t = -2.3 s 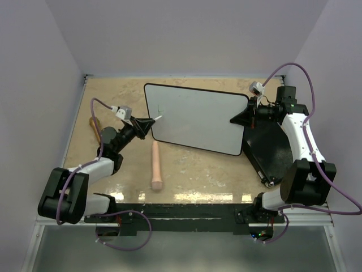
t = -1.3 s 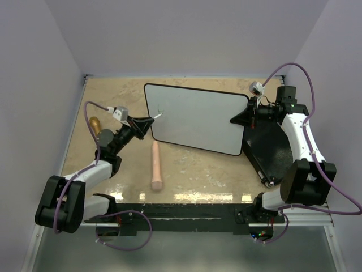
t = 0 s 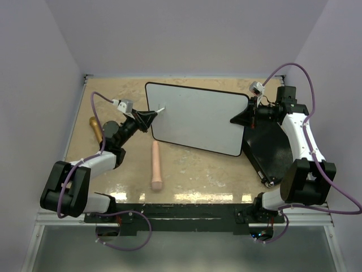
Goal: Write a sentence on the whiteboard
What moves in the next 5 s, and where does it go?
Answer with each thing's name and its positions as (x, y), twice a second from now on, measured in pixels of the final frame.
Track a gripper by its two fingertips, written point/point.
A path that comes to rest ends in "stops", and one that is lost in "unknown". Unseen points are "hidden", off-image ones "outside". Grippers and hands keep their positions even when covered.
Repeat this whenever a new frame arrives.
white marker pen: (158, 112) (157, 116) (157, 117) (159, 114) (160, 114) (161, 114) (162, 113) (162, 113) stops
robot's left gripper: (155, 112)/(156, 113) (155, 116)/(156, 117) (154, 117)/(156, 118) (157, 114)/(158, 115) (157, 115)/(158, 115) (157, 120)/(158, 120) (160, 113)/(161, 113) (160, 110)/(161, 111) (160, 116)/(161, 117) stops

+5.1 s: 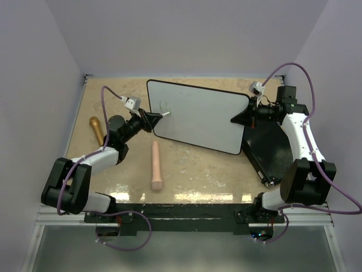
white marker pen: (163, 115) (164, 112) (167, 112) (167, 119) (168, 116) (170, 111) (172, 106) (172, 113) (171, 120) (172, 117) (169, 114)
robot's left gripper: (160, 115)/(161, 115) (161, 112)/(162, 113) (164, 112)/(165, 112) (165, 120)/(166, 121) (164, 117)/(165, 118) (170, 108)/(171, 109) (169, 106)/(170, 107) (169, 111)/(170, 111) (169, 121)/(170, 121) (170, 116)/(171, 117) (166, 113)/(167, 113)

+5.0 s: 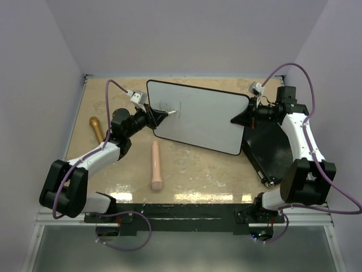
white marker pen: (169, 113) (169, 116) (170, 119) (170, 120) (171, 118) (172, 121) (169, 120) (160, 115) (154, 119) (152, 124) (155, 128)
robot's left gripper: (166, 113)/(167, 113) (165, 115)/(166, 116) (167, 120)/(168, 120) (168, 117)/(169, 117) (169, 115)/(170, 116) (169, 122)/(170, 122) (171, 121)/(171, 122) (157, 114)/(158, 114) (152, 118)/(153, 119) (149, 124)/(150, 125) (152, 128)/(153, 129)

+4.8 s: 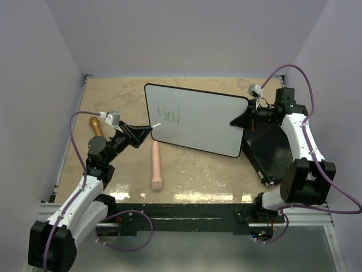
white marker pen: (153, 127) (159, 131) (163, 132) (163, 132) (162, 132) (164, 131) (168, 126) (173, 122) stops
robot's left gripper: (150, 127)/(151, 128) (158, 132)/(159, 132) (161, 133)/(162, 134) (161, 132)/(162, 133) (160, 132)/(161, 133) (161, 132)/(162, 133) (166, 129)/(167, 129) (171, 119)/(172, 120) (173, 121)/(174, 121) (172, 120)/(173, 120) (172, 124)/(173, 125)

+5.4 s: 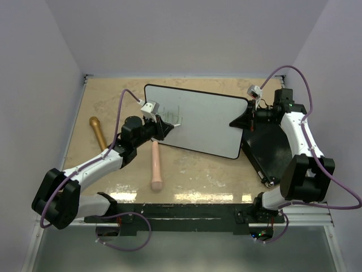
white marker pen: (174, 126) (176, 119) (179, 119) (178, 126) (178, 126) (181, 122) (185, 121) (182, 118) (179, 120) (182, 127) (184, 128)
robot's left gripper: (171, 125)/(173, 126) (173, 117)/(174, 117) (176, 118)/(177, 119) (175, 127)/(176, 127) (176, 124)/(177, 125) (178, 122)/(180, 122) (182, 120)/(183, 120) (178, 117)/(179, 117) (177, 119)/(178, 119) (179, 126)/(180, 126) (182, 126)/(183, 127)

